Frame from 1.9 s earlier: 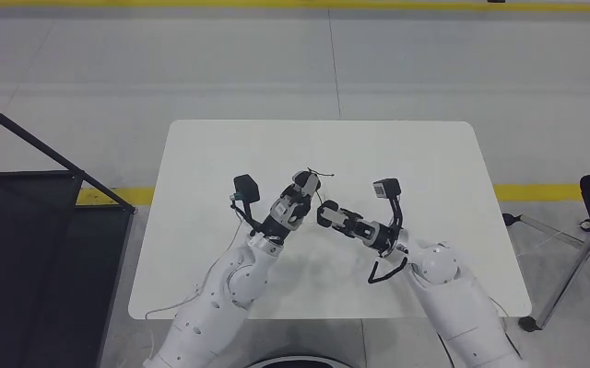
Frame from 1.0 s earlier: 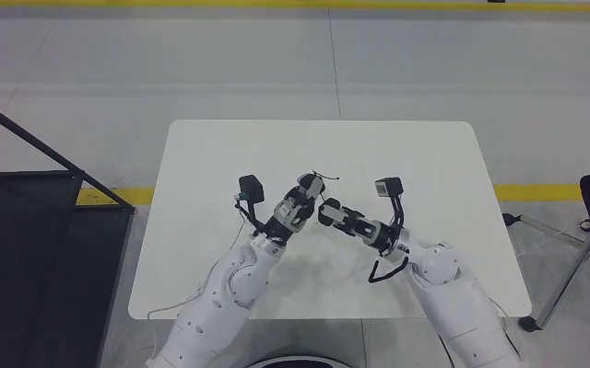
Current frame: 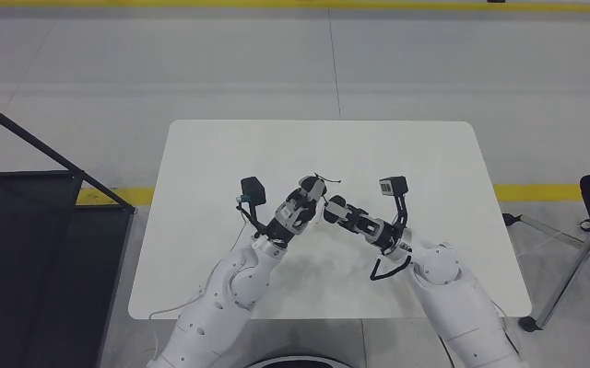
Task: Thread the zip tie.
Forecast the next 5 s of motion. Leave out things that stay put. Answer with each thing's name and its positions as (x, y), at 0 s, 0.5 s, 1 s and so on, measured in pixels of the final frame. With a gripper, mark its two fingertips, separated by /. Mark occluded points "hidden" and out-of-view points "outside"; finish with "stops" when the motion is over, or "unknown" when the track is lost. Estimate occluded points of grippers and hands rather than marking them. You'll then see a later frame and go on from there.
black zip tie: (325, 184) (322, 183) (320, 183) (326, 182) (327, 188) (318, 202) stops
robot's left gripper: (321, 178)/(321, 178) (320, 178)/(320, 178) (317, 177)/(324, 181) (311, 178)/(326, 194) (285, 171)/(285, 185) (292, 179)/(287, 189) (306, 187)/(290, 188) (307, 205)/(283, 200) (310, 204)/(293, 199) (312, 204)/(299, 200) (307, 202)/(307, 202)
robot's right gripper: (325, 203)/(325, 203) (325, 204)/(325, 204) (328, 203)/(328, 203) (332, 201)/(331, 201) (336, 214)/(335, 214) (333, 227)/(332, 227) stops

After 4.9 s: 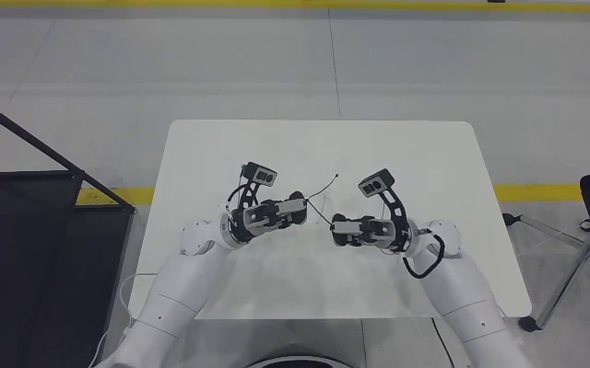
black zip tie: (320, 199) (321, 199) (327, 203) (333, 208) (339, 211) (338, 210) (325, 209) (318, 210) (314, 213) (315, 214) (320, 210)
robot's left gripper: (307, 202)/(307, 202) (306, 202)/(306, 202) (312, 209)/(312, 209) (317, 215)/(316, 215) (320, 217)/(319, 217) (319, 215)/(319, 215) (317, 209)/(302, 208) (289, 193)/(258, 195) (286, 190)/(254, 189) (274, 179)/(253, 178) (274, 179)/(253, 178)
robot's right gripper: (331, 226)/(331, 227) (335, 223)/(335, 223) (352, 213)/(352, 213) (357, 212)/(357, 213) (367, 211)/(367, 211) (376, 213)/(375, 213) (341, 224)/(340, 224) (338, 232)/(338, 231) (337, 229)/(337, 229) (319, 239)/(319, 239) (326, 225)/(327, 224)

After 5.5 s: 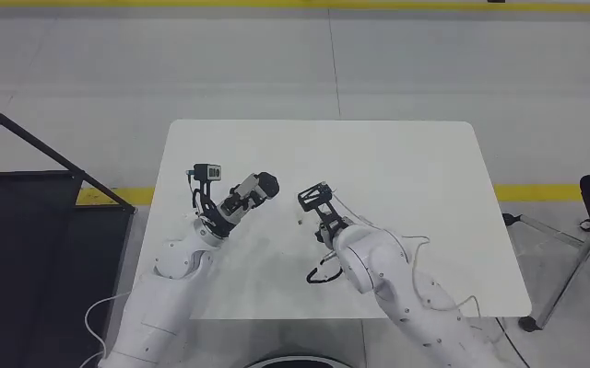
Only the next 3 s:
robot's left gripper: (274, 179)/(253, 178) (274, 179)/(253, 178) (274, 179)/(253, 178) (274, 179)/(253, 178) (273, 178)/(254, 178) (243, 169)/(244, 178) (238, 170)/(236, 179)
robot's right gripper: (322, 222)/(323, 221) (316, 227)/(317, 226) (313, 228)/(318, 225) (303, 227)/(324, 216) (305, 226)/(360, 200) (353, 218)/(423, 198) (363, 218)/(434, 203)

